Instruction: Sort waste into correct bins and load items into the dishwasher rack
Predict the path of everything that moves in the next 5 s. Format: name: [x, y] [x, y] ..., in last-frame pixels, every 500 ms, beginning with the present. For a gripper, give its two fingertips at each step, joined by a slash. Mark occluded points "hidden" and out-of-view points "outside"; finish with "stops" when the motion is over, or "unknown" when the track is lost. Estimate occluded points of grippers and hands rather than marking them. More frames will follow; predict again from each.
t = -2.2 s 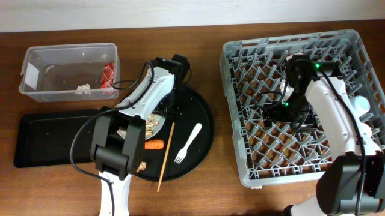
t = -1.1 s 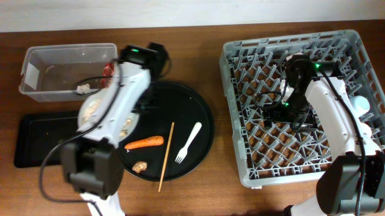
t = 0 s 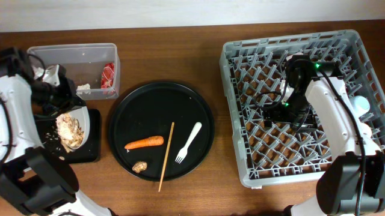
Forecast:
small grey plate: [73, 125] [72, 117] [73, 116] [73, 115] [70, 113] [91, 110] [138, 99] [167, 111] [180, 115] stops
robot's left gripper: [86, 104]/[86, 104] [75, 102]/[75, 102] [71, 105]/[71, 105] [66, 104]/[66, 104] [64, 103]/[64, 103] [73, 103]/[73, 103] [149, 97]/[149, 97] [191, 111]/[191, 111] [185, 118]/[201, 122] [104, 112]/[129, 106] [91, 115]/[116, 106]
robot's right gripper: [266, 129]/[295, 132] [266, 129]/[295, 132] [266, 129]/[295, 132] [266, 129]/[295, 132] [266, 129]/[295, 132] [266, 129]/[295, 132] [266, 129]/[295, 131] [266, 129]/[295, 132] [265, 129]/[295, 132] [244, 122]/[272, 121] [188, 115]/[214, 111]

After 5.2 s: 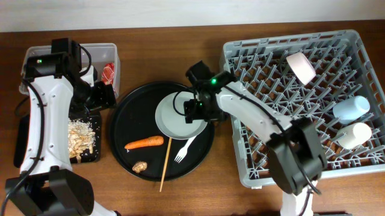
small grey plate: [182, 116] [179, 115] [184, 116] [244, 71] [267, 69] [275, 70] [261, 77] [258, 80] stops
orange carrot: [145, 143] [145, 143] [145, 151] [144, 156] stops
robot's right gripper: [188, 120]/[211, 118] [195, 124]/[205, 124] [210, 111]/[210, 111] [278, 64]/[278, 64] [313, 56]/[313, 56] [299, 65]/[299, 65] [260, 72]/[267, 71] [246, 78]/[267, 76] [196, 105]/[223, 104] [184, 140]/[207, 143] [185, 142]/[205, 145]

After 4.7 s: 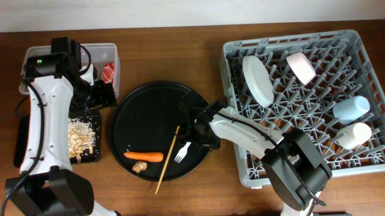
wooden chopstick: [168, 160] [168, 160] [167, 160] [167, 160] [167, 160] [167, 160] [167, 160] [165, 160] [192, 153] [239, 140] [245, 139]
white plastic fork: [188, 143] [188, 143] [188, 143] [192, 141] [230, 125] [240, 122] [242, 122] stops
robot's right gripper: [185, 141]/[207, 145] [180, 139]/[202, 142] [178, 141]/[196, 143] [188, 144]/[189, 144] [231, 121]/[232, 121] [250, 119]/[255, 119] [219, 111]/[232, 110] [166, 148]/[181, 147] [172, 154]/[172, 154] [234, 114]/[234, 114] [245, 122]/[252, 121]

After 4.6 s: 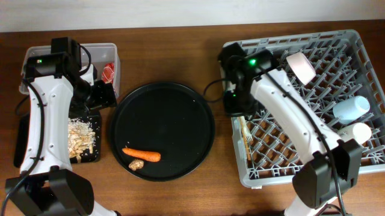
orange carrot: [142, 155] [142, 155] [142, 155] [142, 155] [143, 153] [144, 148] [129, 141] [114, 134] [88, 133] [79, 139] [74, 146]
brown food lump: [137, 164] [137, 164] [137, 164] [137, 164] [138, 163] [141, 158] [140, 157] stops
round black tray: [162, 131] [162, 131] [162, 131] [162, 131] [164, 130] [169, 126] [170, 127] stops
robot's left gripper: [90, 114]/[116, 105] [90, 114]/[116, 105] [101, 114]/[126, 106] [132, 144]/[158, 130] [131, 161]/[155, 146] [138, 152]/[147, 145] [141, 147]/[147, 143] [136, 131]/[140, 128] [73, 131]/[77, 126] [56, 135]/[60, 130] [65, 144]/[69, 140]
robot's right gripper: [238, 114]/[239, 114] [243, 122]/[254, 120] [265, 102]/[293, 103] [297, 105]/[326, 114] stops

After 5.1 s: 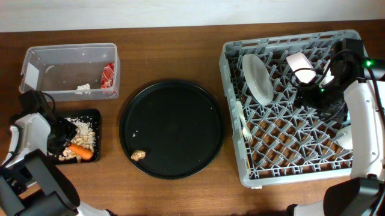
brown food lump: [138, 155] [138, 155] [138, 155] [138, 155] [138, 155] [139, 157] [141, 157] [129, 148] [96, 130] [85, 134] [87, 137]
robot's left gripper: [66, 148]/[72, 140] [61, 146]/[78, 125] [116, 145]/[143, 133] [126, 156]/[149, 148] [128, 145]/[153, 139] [131, 150]/[154, 147] [139, 153]/[144, 153] [136, 144]/[140, 143] [91, 129]/[95, 127] [75, 133]/[79, 130] [71, 142]/[87, 129]

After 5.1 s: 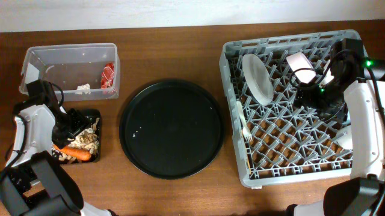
robot's left gripper: [71, 142]/[88, 129] [72, 134]/[90, 120] [110, 138]/[140, 134] [103, 142]/[134, 138] [101, 144]/[133, 140] [101, 144]/[133, 140] [101, 144]/[133, 141] [101, 144]/[133, 141] [101, 144]/[133, 141] [101, 144]/[133, 141] [97, 152]/[130, 148]
robot's right gripper: [295, 106]/[324, 116] [293, 105]/[324, 116] [259, 111]/[290, 112] [268, 134]/[299, 136] [272, 137]/[305, 139] [277, 142]/[310, 143] [277, 135]/[309, 134] [268, 129]/[299, 126] [263, 133]/[294, 129] stops

